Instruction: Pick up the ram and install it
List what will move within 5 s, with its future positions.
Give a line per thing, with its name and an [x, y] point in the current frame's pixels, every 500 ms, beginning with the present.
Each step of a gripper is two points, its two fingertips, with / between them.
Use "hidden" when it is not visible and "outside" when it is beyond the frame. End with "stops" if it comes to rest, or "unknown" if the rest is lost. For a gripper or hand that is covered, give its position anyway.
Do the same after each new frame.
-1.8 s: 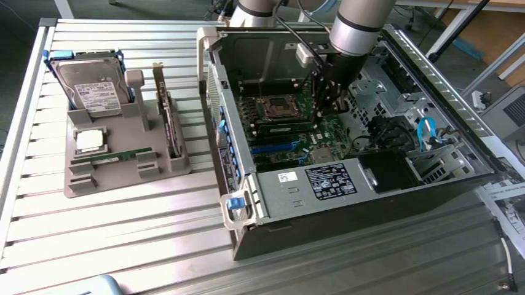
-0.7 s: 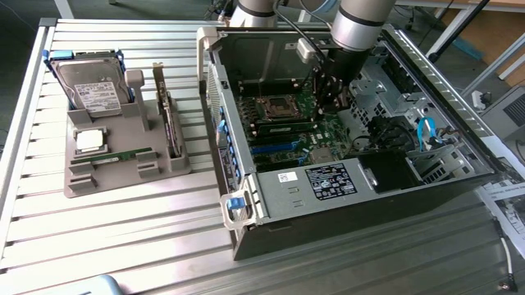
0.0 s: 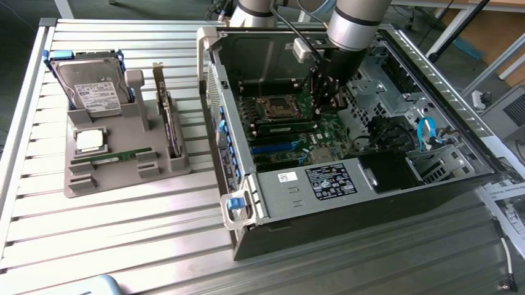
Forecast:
gripper: [312, 160]/[312, 161] [307, 160]/[307, 161] [302, 160]/[302, 160] [297, 160]/[297, 160] [294, 160]/[294, 160] [291, 160]/[291, 160] [288, 160]/[288, 160] [285, 160]/[285, 160] [282, 160]/[282, 160] [276, 160]/[276, 160] [271, 160]/[271, 160]

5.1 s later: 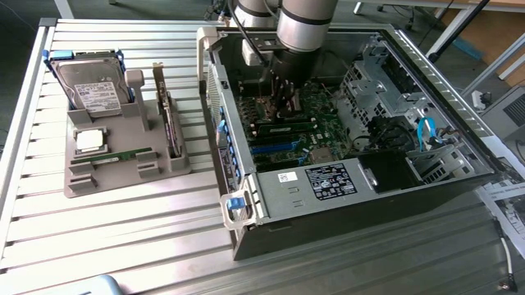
gripper: [270, 159]/[270, 160] [265, 160]/[265, 160] [260, 160]/[260, 160] [257, 161]/[257, 161] [256, 162]/[256, 162] [255, 163]/[255, 163] [255, 165]/[255, 165] [255, 164]/[255, 165] [255, 161]/[255, 161] [256, 158]/[256, 158] [256, 155]/[256, 155]

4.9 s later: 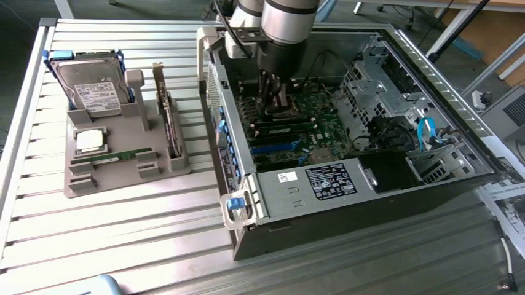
gripper: [256, 156]/[256, 156] [256, 153]/[256, 154] [257, 150]/[257, 150] [257, 147]/[257, 147] [257, 146]/[257, 146] [257, 146]/[257, 146] [262, 146]/[262, 146] [270, 146]/[270, 146] [275, 147]/[275, 147] [279, 147]/[279, 147] [281, 147]/[281, 147]

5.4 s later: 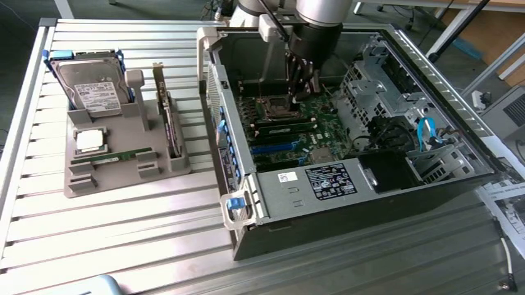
gripper: [283, 147]/[283, 147] [285, 147]/[285, 147] [288, 147]/[288, 147] [291, 147]/[291, 147] [296, 147]/[296, 147] [301, 147]/[301, 147] [306, 148]/[306, 148] [312, 148]/[312, 148] [316, 148]/[316, 148] [321, 148]/[321, 148] [325, 148]/[325, 148]

